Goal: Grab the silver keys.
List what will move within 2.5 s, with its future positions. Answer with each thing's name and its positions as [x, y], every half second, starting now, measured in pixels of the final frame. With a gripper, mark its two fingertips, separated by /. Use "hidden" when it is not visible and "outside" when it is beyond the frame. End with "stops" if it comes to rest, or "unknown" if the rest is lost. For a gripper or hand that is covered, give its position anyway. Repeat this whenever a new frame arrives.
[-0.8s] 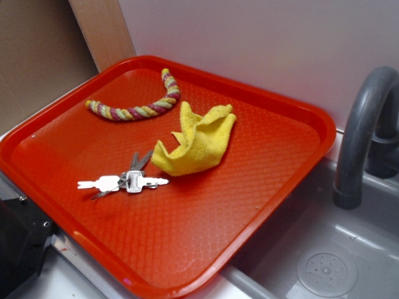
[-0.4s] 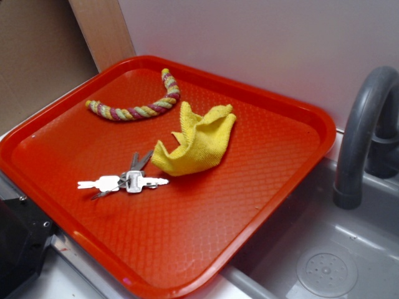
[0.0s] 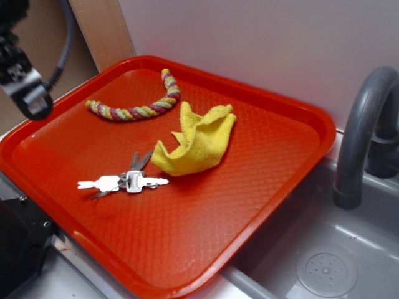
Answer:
silver keys on a ring: [123, 179] [123, 179] [123, 179] [123, 174] [123, 177] [74, 100]
robot's right gripper: [21, 83]/[41, 106] [67, 147]/[78, 177] [95, 180]/[104, 218] [131, 192]/[137, 213] [111, 165]/[114, 174] [64, 55]/[70, 58]

